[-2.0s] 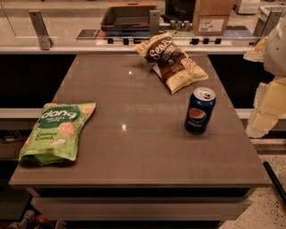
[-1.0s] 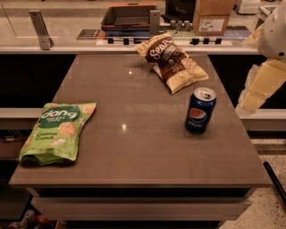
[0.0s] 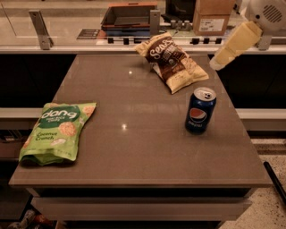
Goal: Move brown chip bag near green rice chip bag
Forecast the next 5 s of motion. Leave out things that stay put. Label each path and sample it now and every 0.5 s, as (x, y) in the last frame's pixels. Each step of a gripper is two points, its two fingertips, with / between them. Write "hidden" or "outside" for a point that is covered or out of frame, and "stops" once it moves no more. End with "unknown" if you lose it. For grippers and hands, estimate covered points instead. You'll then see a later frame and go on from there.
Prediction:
robot gripper: (214, 66)/(236, 26) (200, 52)/(225, 21) (188, 45)/(215, 21) (181, 49)/(210, 27) (178, 50)/(208, 30) (170, 56)/(201, 37) (161, 65)/(194, 47) (153, 69)/(189, 53) (147, 69)/(185, 54) (145, 71)/(181, 55) (148, 72)/(177, 58)

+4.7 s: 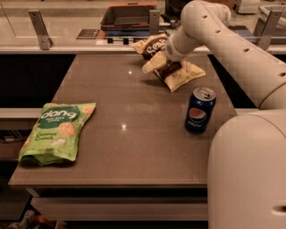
brown chip bag: (168, 62) (168, 62) (167, 61) (166, 61) (166, 60) (166, 60) (166, 60) (166, 60) (166, 60) (162, 52) (160, 41)
robot gripper: (144, 71)/(180, 55) (150, 73)/(176, 59) (153, 72)/(172, 61) (156, 71)/(170, 62) (156, 70)/(170, 62) (156, 70)/(169, 62) (156, 70)/(169, 62) (156, 70)/(169, 62) (156, 70)/(169, 62) (156, 60)/(168, 53) (155, 51)/(168, 43)

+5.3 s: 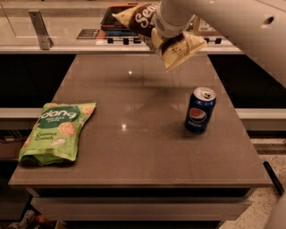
brown chip bag: (160, 35) (163, 33) (167, 35) (161, 49) (146, 69) (127, 83) (116, 93) (114, 94) (112, 95) (114, 103) (124, 126)
blue Pepsi can: (200, 110) (200, 110) (200, 110) (200, 110) (200, 110) (202, 121) (203, 140) (202, 142) (201, 145) (203, 139) (210, 117)
robot gripper: (155, 46)/(168, 38) (158, 46)/(172, 37) (161, 50)/(177, 41) (155, 63)/(170, 53) (140, 82)/(157, 72) (121, 96)/(138, 86) (109, 106)/(126, 95) (107, 107)/(125, 96) (105, 109)/(123, 98) (96, 110)/(128, 98) (73, 113)/(145, 95)

